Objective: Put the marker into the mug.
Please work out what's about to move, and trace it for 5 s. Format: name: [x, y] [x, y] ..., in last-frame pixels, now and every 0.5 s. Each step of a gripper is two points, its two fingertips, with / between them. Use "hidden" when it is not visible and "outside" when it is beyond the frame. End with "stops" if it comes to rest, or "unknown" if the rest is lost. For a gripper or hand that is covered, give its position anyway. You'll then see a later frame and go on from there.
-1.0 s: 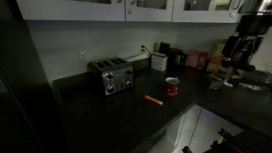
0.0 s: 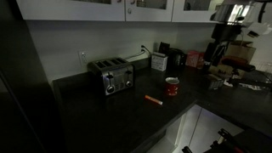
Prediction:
orange marker: [154, 100] [154, 100] [154, 100] [154, 100] [154, 100] [154, 99] [156, 97] [150, 91] [156, 82] [159, 77] [165, 73]
black robot gripper: [205, 71]/[212, 68] [174, 75]/[181, 71] [157, 83]/[164, 79] [151, 93]/[157, 87] [148, 99]/[153, 93] [149, 99]/[151, 97] [150, 97]/[152, 95] [145, 91]/[147, 88] [151, 81]/[153, 79] [155, 76]/[157, 73] [161, 71]/[163, 69]

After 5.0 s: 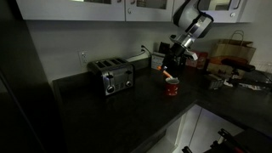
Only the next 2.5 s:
orange marker: [165, 73] [167, 72] [166, 74] [169, 78] [172, 82] [173, 84]
black robot gripper: [161, 71]/[163, 69] [164, 70]/[165, 68] [163, 72]/[165, 70] [165, 72]/[165, 69] [166, 72]/[166, 68] [167, 73]/[166, 67]

